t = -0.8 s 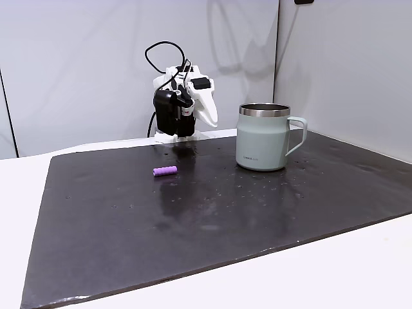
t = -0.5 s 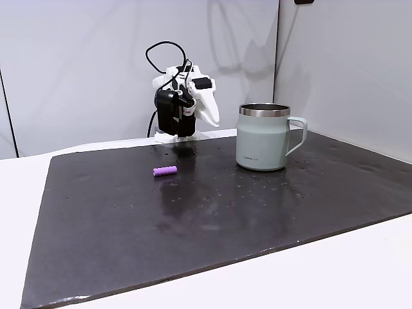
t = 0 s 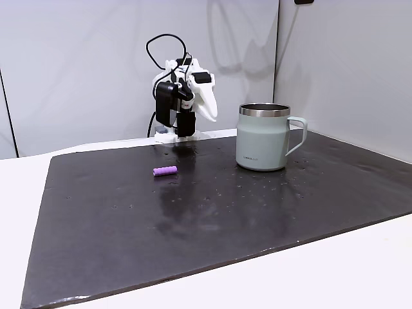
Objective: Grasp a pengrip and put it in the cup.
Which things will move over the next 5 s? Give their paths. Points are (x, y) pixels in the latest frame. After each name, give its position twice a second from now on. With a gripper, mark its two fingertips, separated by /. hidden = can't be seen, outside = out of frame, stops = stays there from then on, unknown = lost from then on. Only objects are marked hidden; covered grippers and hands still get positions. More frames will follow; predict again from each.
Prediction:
purple pen grip: (165, 171) (165, 171) (165, 171) (165, 171) (164, 170) (163, 168) (162, 165) (169, 109) (195, 74) (236, 80) (258, 84)
white robot gripper: (216, 118)/(214, 121) (202, 75)/(201, 79) (189, 98)/(187, 100) (177, 122)/(174, 122) (168, 141)/(165, 140) (164, 155)/(163, 152) (160, 169)/(160, 165) (168, 111)/(168, 109) (194, 75)/(194, 74) (237, 81)/(234, 79) (260, 86)/(256, 84)

